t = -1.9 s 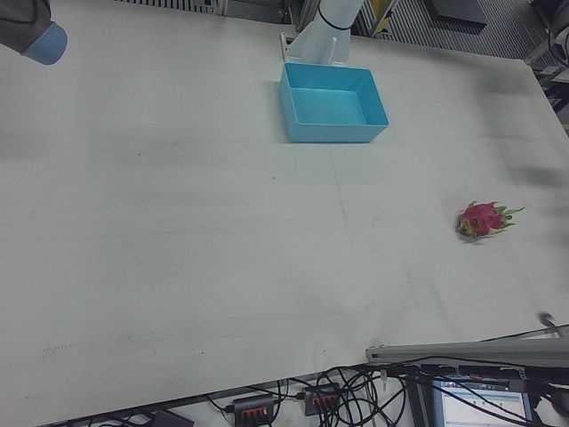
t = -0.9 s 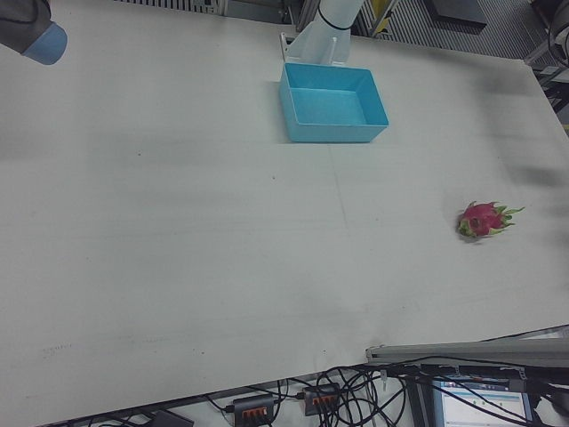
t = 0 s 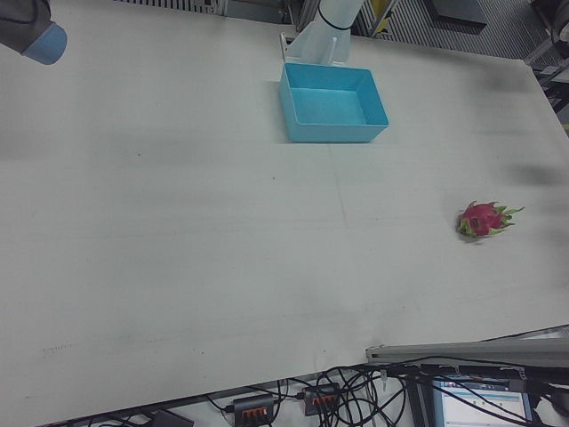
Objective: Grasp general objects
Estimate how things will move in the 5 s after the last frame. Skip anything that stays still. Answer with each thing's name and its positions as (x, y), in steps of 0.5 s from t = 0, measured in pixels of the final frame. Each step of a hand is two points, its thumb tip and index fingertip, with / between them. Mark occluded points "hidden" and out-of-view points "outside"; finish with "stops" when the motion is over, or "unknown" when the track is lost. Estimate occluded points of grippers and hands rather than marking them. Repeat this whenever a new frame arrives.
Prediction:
white robot hand: outside outside outside outside outside (529, 186)/(553, 231) (509, 188)/(533, 231) (491, 190)/(514, 232) (481, 192)/(498, 235) (476, 194)/(493, 235) (472, 198)/(489, 236)

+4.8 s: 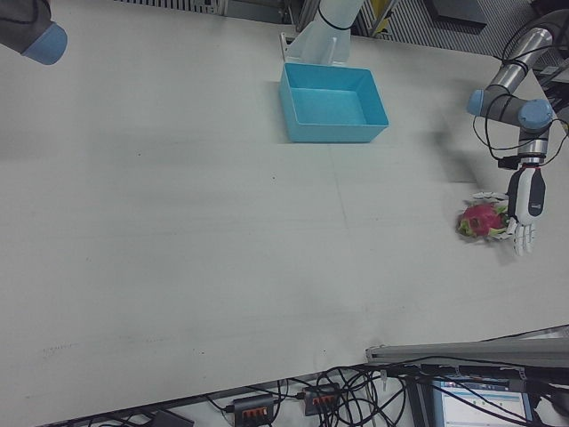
pink dragon fruit: (485, 220) (484, 221) (483, 223) (495, 219) (508, 213) (521, 208) (492, 186) (457, 162) (426, 142) (396, 123) (366, 104)
white robot hand: (473, 196)/(490, 235) (471, 202)/(489, 237) (469, 208)/(487, 240) (479, 202)/(500, 236) (491, 196)/(514, 232) (503, 189)/(528, 227) (483, 166)/(496, 207) (458, 140)/(456, 184) (430, 121)/(424, 166) (401, 104)/(395, 149) (373, 86)/(365, 133)

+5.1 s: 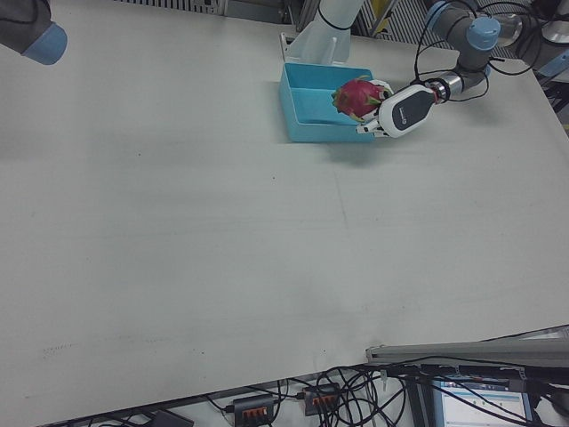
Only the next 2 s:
pink dragon fruit: (358, 99) (346, 99) (335, 100) stops
white robot hand: (365, 82)/(357, 128) (366, 79)/(351, 115) (366, 77)/(345, 101) (372, 84)/(353, 103) (379, 92)/(362, 108)

